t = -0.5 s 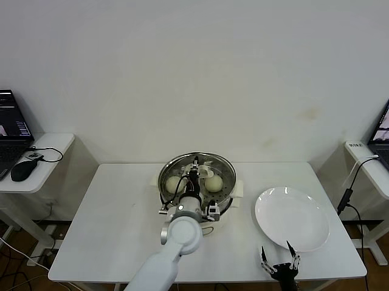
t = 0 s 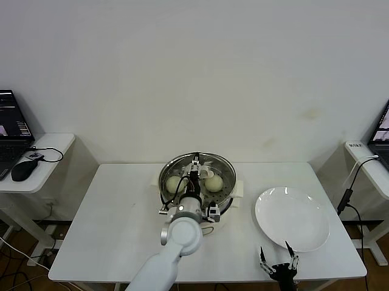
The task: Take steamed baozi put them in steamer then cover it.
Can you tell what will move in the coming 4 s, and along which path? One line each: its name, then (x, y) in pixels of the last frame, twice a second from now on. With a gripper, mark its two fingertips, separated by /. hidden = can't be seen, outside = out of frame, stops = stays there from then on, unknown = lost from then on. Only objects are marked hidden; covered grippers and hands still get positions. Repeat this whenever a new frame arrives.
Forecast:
robot's left gripper: (197, 153)/(198, 168) (200, 160)/(200, 165) (201, 162)/(201, 164) (199, 160)/(199, 161) (201, 160)/(201, 162) (201, 158)/(201, 165) (193, 160)/(196, 177) (149, 179)/(167, 195) (112, 219)/(141, 223)
robot's right gripper: (285, 242)/(262, 247) (285, 242)/(261, 247) (284, 242)/(260, 247) (283, 242)/(259, 248) (283, 243)/(259, 248) (282, 243)/(259, 248) (282, 243)/(259, 249) (282, 243)/(258, 249) (278, 247)/(255, 254)

